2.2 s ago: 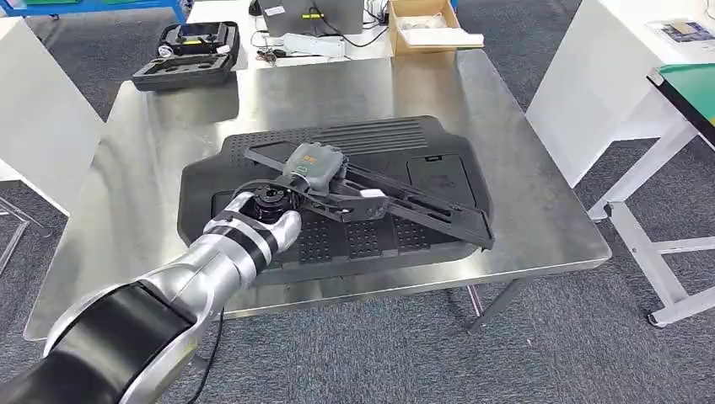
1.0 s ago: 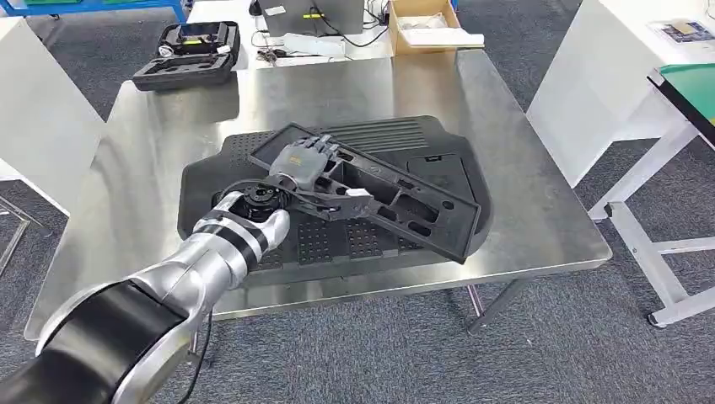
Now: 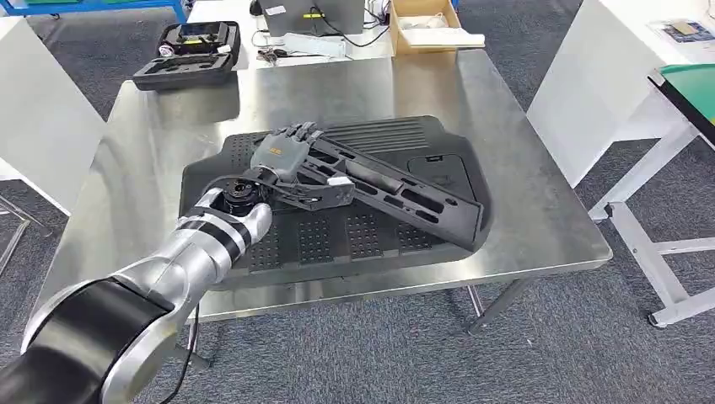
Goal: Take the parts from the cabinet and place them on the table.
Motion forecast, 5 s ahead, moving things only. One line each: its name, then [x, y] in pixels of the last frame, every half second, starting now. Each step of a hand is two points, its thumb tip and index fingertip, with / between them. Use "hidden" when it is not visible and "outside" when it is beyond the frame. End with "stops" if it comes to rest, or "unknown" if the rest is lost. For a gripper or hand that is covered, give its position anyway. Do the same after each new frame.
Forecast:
long black plastic panel: [366, 185] [368, 184] [369, 193] [361, 194] [347, 195] [355, 188] [354, 181] [368, 173] [376, 166] [382, 162] [378, 158]
left robot hand: [313, 157]/[321, 133] [309, 156]/[318, 132] [309, 156]/[319, 133] [311, 155]/[320, 132] [311, 153]/[322, 129] [306, 151]/[316, 126] [306, 152]/[317, 128] [304, 153]/[316, 129] [302, 150]/[314, 125] [298, 148]/[309, 123] [297, 147]/[308, 121]

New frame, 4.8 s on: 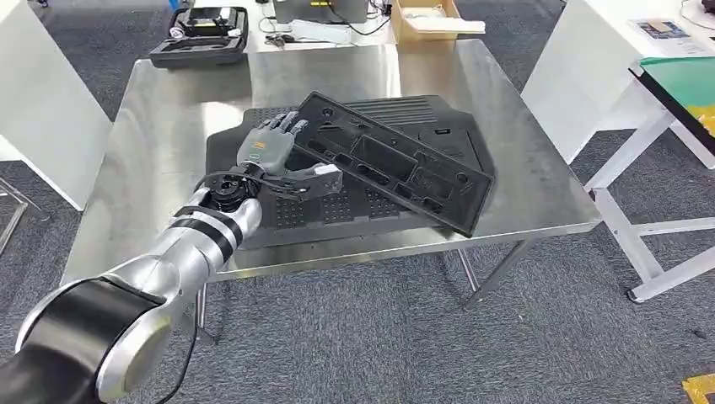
long black plastic panel: [385, 160] [368, 155] [372, 150] [370, 133] [378, 115] [380, 96] [377, 78] [374, 59] [380, 51] [445, 53] [511, 63]
left robot hand: [295, 147]/[306, 122] [300, 145]/[312, 121] [295, 143]/[306, 119] [297, 143]/[309, 118] [295, 142]/[308, 118] [275, 176]/[282, 152] [243, 233]/[242, 210] [211, 290]/[202, 267] [192, 361]/[185, 343] [190, 395]/[184, 383] outside

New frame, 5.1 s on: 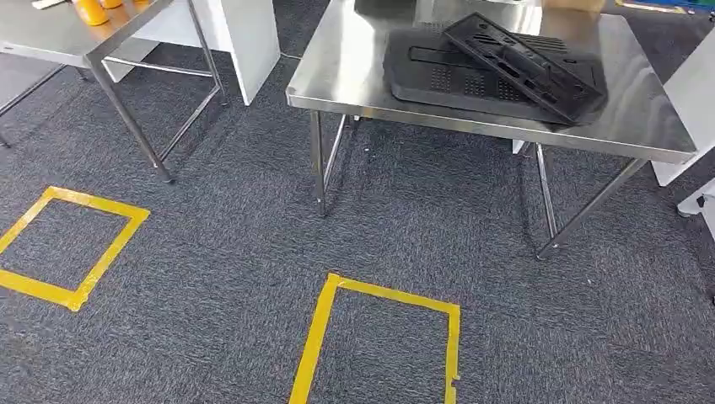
long black plastic panel: [524, 66] [609, 87] [646, 98] hidden hidden hidden hidden hidden hidden hidden hidden

